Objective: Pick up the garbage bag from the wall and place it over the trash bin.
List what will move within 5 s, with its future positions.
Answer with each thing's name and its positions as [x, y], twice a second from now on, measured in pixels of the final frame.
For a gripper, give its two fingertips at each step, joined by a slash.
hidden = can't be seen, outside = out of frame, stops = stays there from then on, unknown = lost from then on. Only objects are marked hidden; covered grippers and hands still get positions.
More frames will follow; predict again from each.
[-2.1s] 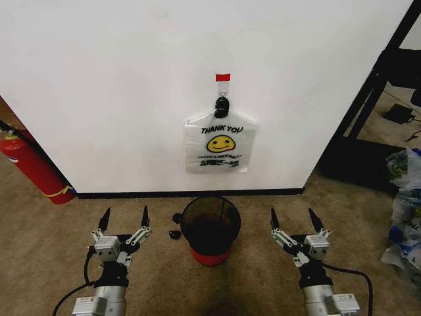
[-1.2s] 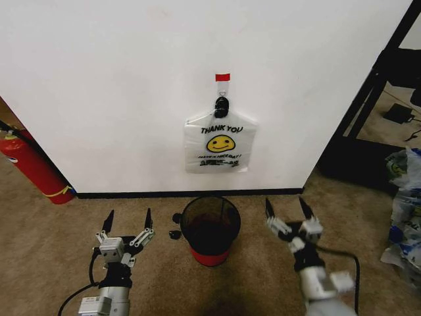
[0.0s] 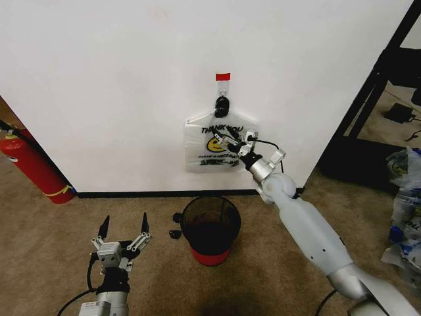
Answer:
translucent smiley plastic bag with blue handles: [220, 142] [220, 142] [220, 142] [220, 142] [220, 142] [220, 142] [220, 142] [221, 142] [223, 142] [227, 146] [228, 153]
robot's right gripper: [227, 126]/[214, 128] [224, 116]/[211, 115] [226, 115]/[213, 113] [223, 115]/[210, 114] [221, 114]/[215, 114] [222, 117]/[222, 117] [227, 121]/[227, 121] [230, 139]/[230, 139] [233, 165]/[233, 165] [233, 186]/[233, 186] [233, 208]/[233, 208]

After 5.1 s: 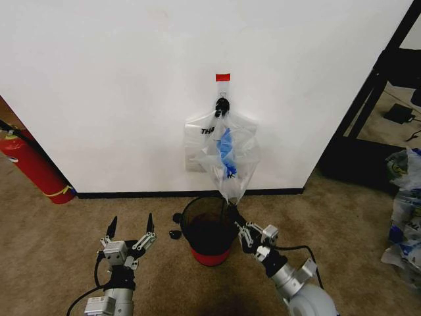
robot's left gripper: [117, 218]/[148, 214] [117, 218]/[148, 215] [118, 215]/[149, 212] [141, 169]/[172, 174] [184, 144]/[207, 163] [226, 139]/[245, 162] [224, 146]/[239, 164] [221, 154]/[227, 161] [219, 151]/[219, 152] [214, 130]/[214, 130] [204, 129]/[204, 129]
robot's right gripper: [233, 211]/[233, 212] [231, 228]/[231, 228] [234, 212]/[234, 212] [237, 185]/[237, 185] [238, 187]/[238, 187] [243, 187]/[243, 187] [246, 184]/[246, 184] [245, 183]/[245, 183] [249, 181]/[249, 181] [251, 179]/[251, 179] [252, 182]/[252, 182]

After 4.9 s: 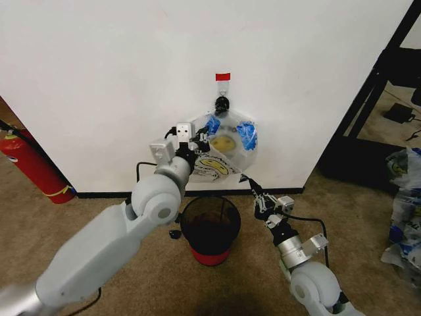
translucent smiley plastic bag with blue handles: [223, 148] [226, 147] [228, 144] [227, 144] [226, 144] [226, 146] [224, 151] [223, 156] [222, 162] [224, 171] [230, 161]
robot's left gripper: [206, 128]/[206, 128] [206, 133]/[206, 133] [210, 141]/[210, 141] [211, 143]/[211, 143] [208, 145]/[208, 145] [207, 146]/[207, 146] [200, 156]/[200, 156] [197, 164]/[197, 164] [197, 171]/[198, 171] [196, 165]/[196, 165] [199, 149]/[200, 149]
robot's right gripper: [252, 181]/[252, 181] [266, 172]/[255, 175] [292, 137]/[266, 145] [274, 128]/[250, 136] [264, 125]/[248, 130] [257, 131]/[255, 132] [258, 147]/[257, 147] [253, 163]/[253, 163] [254, 163]/[254, 163] [257, 157]/[257, 157] [270, 130]/[270, 130]

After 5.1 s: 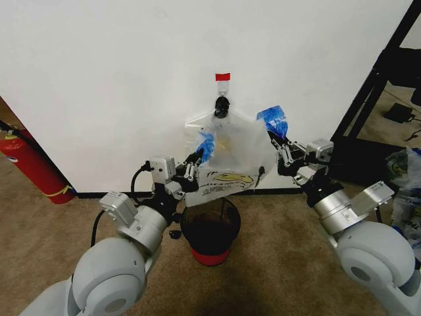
translucent smiley plastic bag with blue handles: [232, 159] [222, 180] [216, 194] [214, 203] [212, 207] [214, 212] [215, 221] [217, 229] [218, 231] stops
robot's left gripper: [200, 151]/[200, 151] [193, 167]/[193, 167] [189, 191]/[189, 191] [190, 195]/[190, 195] [188, 196]/[188, 196] [187, 209]/[187, 209] [186, 225]/[186, 225] [183, 237]/[183, 236] [186, 247]/[186, 247] [185, 245]/[186, 245] [188, 243]/[188, 243]
robot's right gripper: [271, 130]/[271, 130] [259, 151]/[259, 151] [248, 173]/[247, 173] [241, 182]/[241, 182] [238, 187]/[238, 187] [243, 203]/[243, 203] [243, 221]/[242, 221] [251, 232]/[251, 232] stops

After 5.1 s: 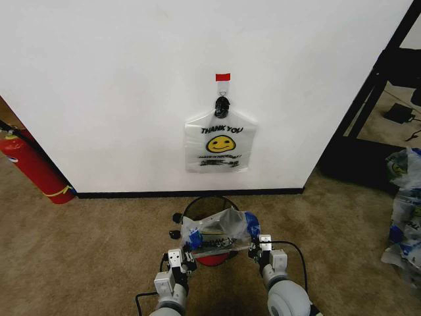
robot's left gripper: [188, 244]/[188, 244] [188, 244]/[188, 244] [189, 246]/[189, 246] [186, 244]/[191, 244] [172, 247]/[192, 245] [168, 250]/[196, 248] [159, 215]/[187, 215] [182, 188]/[204, 197] [206, 180]/[222, 194] [200, 193]/[212, 208] [203, 200]/[209, 207]
robot's right gripper: [253, 235]/[253, 235] [253, 231]/[253, 231] [253, 230]/[253, 230] [253, 228]/[249, 229] [263, 224]/[245, 226] [270, 224]/[246, 228] [271, 208]/[245, 215] [291, 201]/[260, 209] [330, 196]/[294, 200] [345, 198]/[309, 199] [345, 200]/[309, 199]

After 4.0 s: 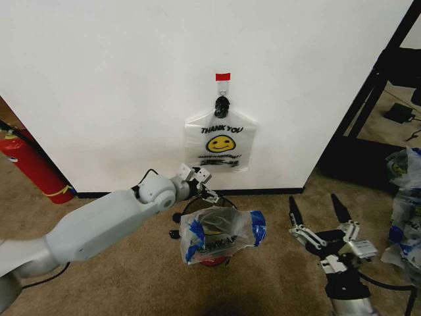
translucent smiley plastic bag with blue handles: [219, 234] [221, 235] [223, 236] [226, 238] [229, 218] [219, 206] [212, 213] [214, 218] [222, 217] stops
black mesh trash bin with red base: [210, 230] [212, 230] [213, 230] [214, 230] [216, 214] [206, 209] [197, 218] [199, 226] [208, 227] stops
robot's left gripper: [206, 180]/[222, 194] [200, 193]/[212, 208] [203, 200]/[209, 207] [207, 205]/[207, 205] [203, 191]/[203, 191] [188, 195]/[188, 195] [170, 206]/[170, 206] [177, 220]/[177, 220] [184, 218]/[184, 218] [182, 220]/[182, 220] [180, 219]/[189, 218]
robot's right gripper: [330, 196]/[294, 200] [345, 198]/[309, 199] [345, 200]/[309, 199] [343, 200]/[307, 199] [339, 201]/[304, 199] [333, 198]/[297, 197] [325, 198]/[291, 198] [320, 200]/[286, 200] [318, 202]/[283, 202] [314, 203]/[279, 204] [312, 204]/[277, 205]

